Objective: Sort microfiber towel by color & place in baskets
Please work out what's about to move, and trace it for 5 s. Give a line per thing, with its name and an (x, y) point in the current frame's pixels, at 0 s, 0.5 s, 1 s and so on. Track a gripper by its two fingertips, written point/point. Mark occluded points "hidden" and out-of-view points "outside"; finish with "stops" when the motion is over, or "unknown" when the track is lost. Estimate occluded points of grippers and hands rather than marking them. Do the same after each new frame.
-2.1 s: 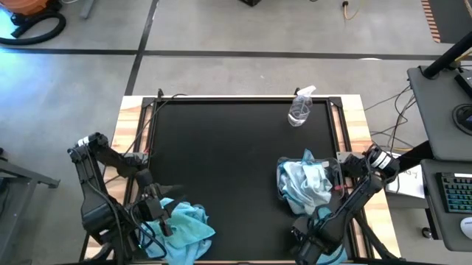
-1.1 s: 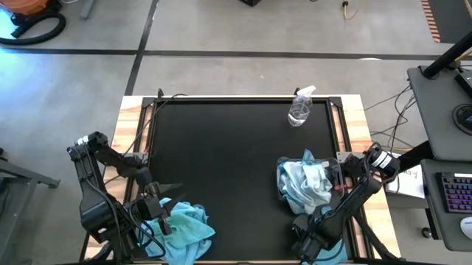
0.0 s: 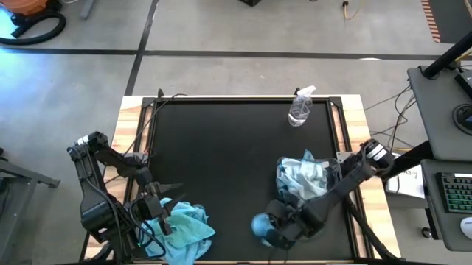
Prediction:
light blue microfiber towel: (267, 231) (242, 216) (217, 202) (214, 191) (213, 185) (211, 189) (211, 195) (212, 202) stops
robot's left gripper: (184, 184)/(187, 192) (184, 184)/(188, 192) (191, 184)/(194, 192) (195, 186)/(199, 193) (197, 188)/(200, 196) (197, 188)/(200, 196) (197, 188)/(200, 196) (198, 186)/(202, 193) (202, 190)/(203, 195) stops
robot's right gripper: (271, 219)/(271, 219) (238, 199)/(238, 199) (221, 188)/(221, 188) (216, 180)/(216, 180) (215, 171)/(215, 171) (212, 184)/(212, 184) (213, 190)/(213, 189) (211, 192)/(211, 192) (211, 191)/(211, 191) (211, 191)/(211, 191) (217, 199)/(217, 190)

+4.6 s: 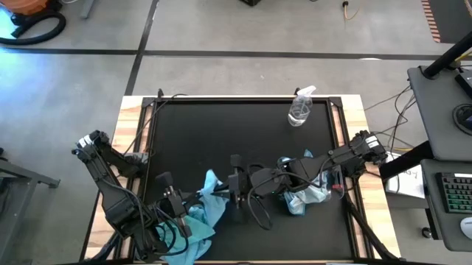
light blue microfiber towel: (212, 201) (212, 205) (197, 217) (183, 225) (173, 229) stops
robot's left gripper: (203, 193)/(203, 193) (201, 197)/(201, 197) (184, 211)/(184, 211) (155, 210)/(155, 210) (134, 225)/(134, 225) (148, 222)/(148, 222) (153, 201)/(153, 201) (149, 227)/(149, 227) (144, 233)/(144, 233) (146, 238)/(146, 238) (153, 227)/(153, 227)
robot's right gripper: (212, 192)/(212, 191) (223, 200)/(223, 190) (247, 209)/(248, 200) (270, 228)/(270, 219) (276, 233)/(276, 225) (276, 230)/(276, 223) stops

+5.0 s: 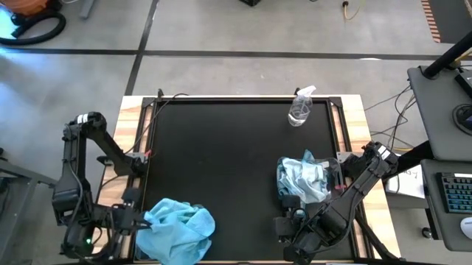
robot's left gripper: (153, 227)/(153, 227) (159, 223)/(159, 223) (157, 230)/(157, 230) (154, 240)/(154, 242) (152, 229)/(149, 237) (140, 219)/(138, 227) (149, 182)/(148, 191) (155, 175)/(154, 183) (160, 189)/(158, 197) (162, 195)/(158, 203) (167, 181)/(166, 189)
robot's right gripper: (275, 228)/(274, 224) (274, 228)/(274, 224) (273, 227)/(273, 223) (273, 227)/(273, 223) (273, 227)/(273, 223) (273, 227)/(273, 223) (274, 210)/(275, 207) (275, 191)/(275, 188) (273, 200)/(273, 196) (283, 191)/(282, 188) (290, 180)/(290, 176)

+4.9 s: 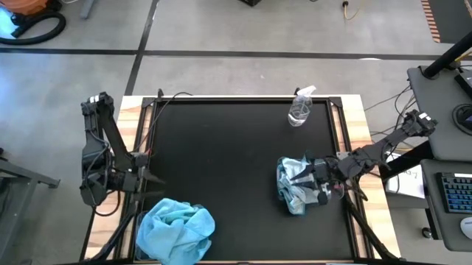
robot's right gripper: (290, 185)/(289, 182) (289, 169)/(289, 166) (290, 167)/(290, 164) (294, 177)/(294, 174) (301, 184)/(300, 181) (305, 186)/(303, 183) (305, 187)/(303, 183) (298, 175)/(297, 172) (299, 137)/(300, 135) (313, 112)/(315, 110) (332, 98)/(334, 97)

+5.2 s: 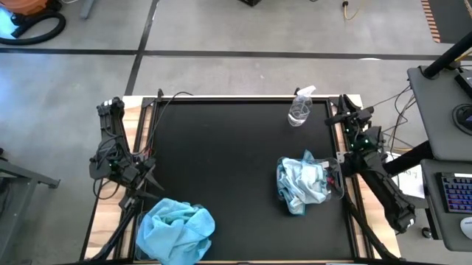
robot's left gripper: (164, 192)/(160, 199) (151, 210)/(144, 216) (134, 225)/(127, 229) (134, 223)/(127, 227) (166, 191)/(163, 198) (185, 152)/(185, 158) (178, 124)/(182, 129) (172, 117)/(176, 119) (175, 122)/(180, 125) (175, 119)/(180, 121) (175, 114)/(179, 117)

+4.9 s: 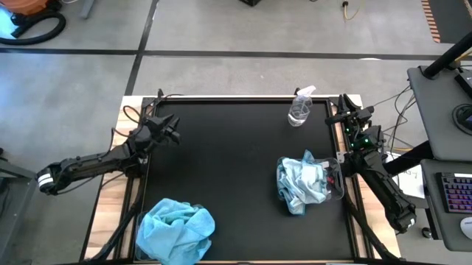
robot's left gripper: (175, 115)/(179, 117) (174, 113)/(178, 115) (175, 116)/(179, 118) (172, 118)/(176, 120) (167, 113)/(171, 115) stops

